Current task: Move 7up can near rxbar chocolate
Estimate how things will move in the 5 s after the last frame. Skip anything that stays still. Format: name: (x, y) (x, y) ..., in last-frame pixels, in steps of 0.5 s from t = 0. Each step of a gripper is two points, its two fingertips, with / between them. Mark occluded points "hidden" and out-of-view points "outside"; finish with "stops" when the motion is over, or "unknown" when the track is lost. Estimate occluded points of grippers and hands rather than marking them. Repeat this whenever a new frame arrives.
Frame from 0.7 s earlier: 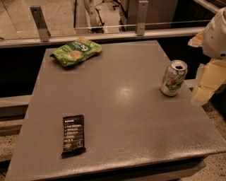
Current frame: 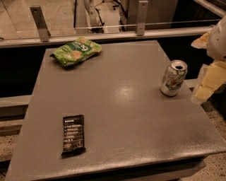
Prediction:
silver 7up can: (174, 78) (174, 78) (174, 78) (174, 78) (174, 78) (174, 78) (173, 77) (172, 75) (169, 71) (162, 70) (143, 75)
robot gripper: (194, 101)/(192, 45) (201, 93)/(204, 41) (199, 91)/(204, 43) (191, 91)/(199, 48) (184, 91)/(194, 54) (172, 90)/(181, 65) (167, 87)/(174, 69) (164, 83)/(172, 70) (162, 80)/(169, 66) (155, 80)/(161, 65) (137, 85)/(142, 70)

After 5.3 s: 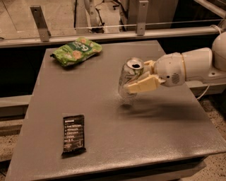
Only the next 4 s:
silver 7up can: (131, 78) (117, 85) (107, 93) (101, 97) (95, 102) (90, 103) stops
robot gripper: (125, 88)/(130, 72) (111, 95)/(116, 79) (101, 104)/(106, 87) (95, 109)/(98, 91) (88, 113)/(91, 95) (85, 117)/(87, 95) (84, 126)/(86, 90) (98, 126)/(95, 79) (123, 105)/(124, 60)

